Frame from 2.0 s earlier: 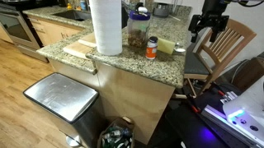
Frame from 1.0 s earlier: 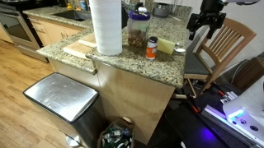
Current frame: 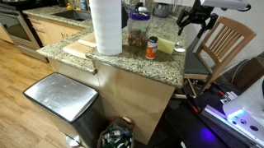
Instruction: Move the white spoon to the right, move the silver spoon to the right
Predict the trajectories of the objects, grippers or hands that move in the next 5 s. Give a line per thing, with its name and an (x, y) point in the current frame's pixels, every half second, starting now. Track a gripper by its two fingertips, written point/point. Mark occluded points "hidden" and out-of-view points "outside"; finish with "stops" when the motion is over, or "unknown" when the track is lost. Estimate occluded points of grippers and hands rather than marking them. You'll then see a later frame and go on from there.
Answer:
white plastic spoon: (174, 49) (174, 49) (174, 49) (174, 49) (174, 49) (174, 49) (174, 49) (174, 49) (175, 49) (175, 50) (180, 39)
gripper: (197, 37)/(179, 35) (201, 37)/(183, 32) (206, 35)/(190, 29) (197, 41)/(183, 34) (188, 46)/(177, 39) (182, 50)/(173, 42) (178, 52)/(171, 45) (177, 55)/(170, 48) (174, 53)/(172, 51) (173, 52)/(173, 51) (190, 35)/(190, 34)

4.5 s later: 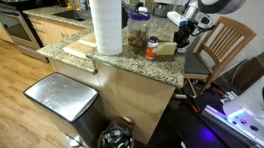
white plastic spoon: (175, 50) (181, 38) (186, 26) (191, 15) (184, 14) (178, 16) (172, 23) (169, 27) stops
gripper: (174, 52)/(173, 51) (191, 33)/(191, 33) (201, 7)/(201, 6) (195, 16)/(195, 15) (185, 14)/(185, 13) (180, 17)/(180, 17) (171, 25)/(171, 25) (168, 28)/(169, 28) (169, 27)/(171, 25) (180, 16)/(182, 12) (200, 15)/(195, 15)

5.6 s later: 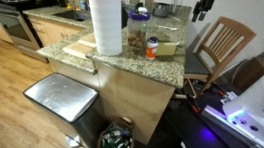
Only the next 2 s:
gripper: (200, 21)/(194, 22) (191, 29)/(186, 27) (197, 26)/(191, 23) (195, 30)/(189, 26) (196, 31)/(188, 27)

